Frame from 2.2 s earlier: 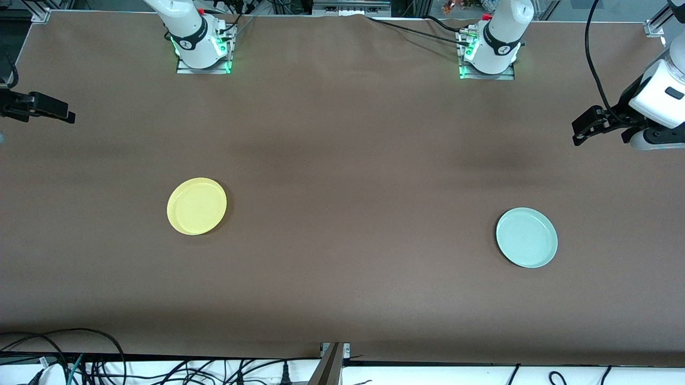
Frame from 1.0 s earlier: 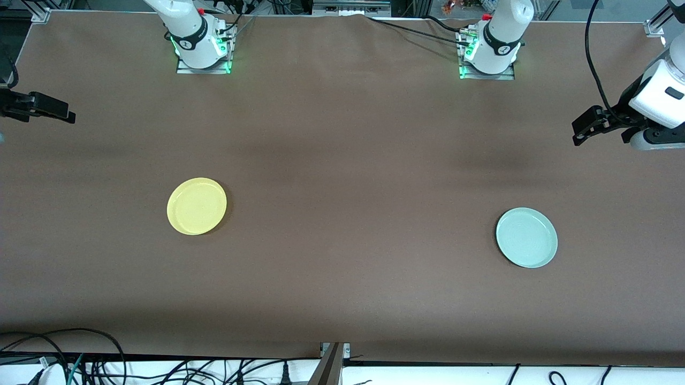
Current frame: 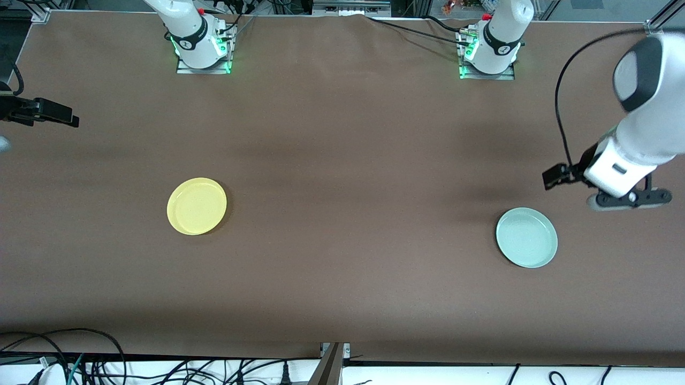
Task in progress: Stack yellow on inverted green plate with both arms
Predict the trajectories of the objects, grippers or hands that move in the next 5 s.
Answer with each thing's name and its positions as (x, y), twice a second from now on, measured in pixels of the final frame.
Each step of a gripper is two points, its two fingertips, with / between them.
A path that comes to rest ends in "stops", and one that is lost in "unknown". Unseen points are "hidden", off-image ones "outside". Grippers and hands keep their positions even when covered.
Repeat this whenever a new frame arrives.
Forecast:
pale green plate: (527, 237) (527, 237) (527, 237) (527, 237) (527, 237) (526, 231) (511, 240) (492, 249) (456, 247) (414, 224) (389, 208)
robot's left gripper: (547, 185)/(586, 182) (547, 225)/(580, 224) (543, 231)/(573, 231) (541, 231)/(570, 231) (545, 231)/(557, 231) (551, 231)/(553, 231) (539, 239)/(540, 239) (533, 256)/(535, 256) (493, 258)/(494, 259) (435, 222)/(436, 222) (397, 196)/(398, 196)
robot's right gripper: (34, 122)/(75, 123) (41, 139)/(82, 141) (72, 176)/(108, 178) (113, 198)/(143, 199) (137, 197)/(164, 199) (150, 197)/(175, 200) (154, 200)/(178, 204) (157, 200)/(180, 204) (171, 202)/(180, 203) stops

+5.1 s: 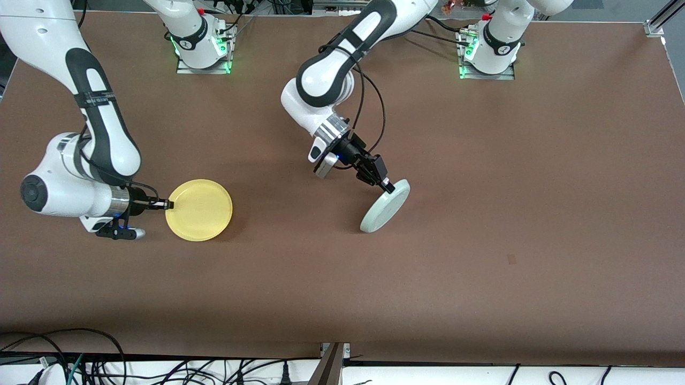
yellow plate: (199, 210) (181, 201) (164, 191) (167, 187) (172, 188) (173, 188) (180, 187) (196, 187) (218, 187) (247, 183) (283, 177)
pale green plate: (385, 205) (374, 196) (362, 188) (353, 178) (341, 167) (337, 171) stops
robot's left gripper: (394, 192)/(394, 192) (379, 179)/(379, 179) (365, 169)/(366, 168) (354, 164)/(358, 155) (331, 148)/(340, 138) (312, 149)/(326, 145) (303, 144)/(322, 143) (312, 156)/(340, 158) (349, 162)/(384, 164) (422, 157)/(465, 157) (509, 147)/(556, 151)
robot's right gripper: (171, 205)/(172, 205) (154, 201)/(155, 201) (130, 190)/(130, 190) (134, 188)/(135, 188) (140, 190)/(141, 190) (140, 190)/(141, 190) (145, 188)/(146, 188) (168, 189)/(168, 189) (192, 191)/(192, 191) (219, 187)/(219, 187) (247, 181)/(248, 181)

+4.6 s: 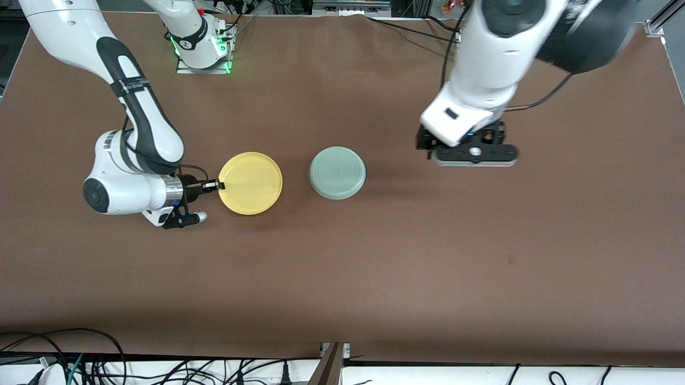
yellow plate: (250, 183) (289, 176) (325, 169) (337, 161) (339, 160) (340, 162) (338, 166) stops
robot's left gripper: (432, 154)/(475, 155) (522, 146)/(568, 151) (567, 124)/(613, 127) (570, 126)/(615, 128) (580, 136)/(624, 136) (588, 136)/(634, 136) (590, 137)/(636, 137) (590, 145)/(637, 145) stops
robot's right gripper: (222, 186)/(223, 186) (251, 180)/(252, 180) (297, 167)/(297, 167) (310, 157)/(311, 157) (312, 156)/(313, 156) (315, 159)/(315, 159) (310, 163)/(311, 164) (310, 164)/(312, 164) (284, 174)/(305, 176) (207, 187)/(240, 185) (121, 172)/(160, 169)

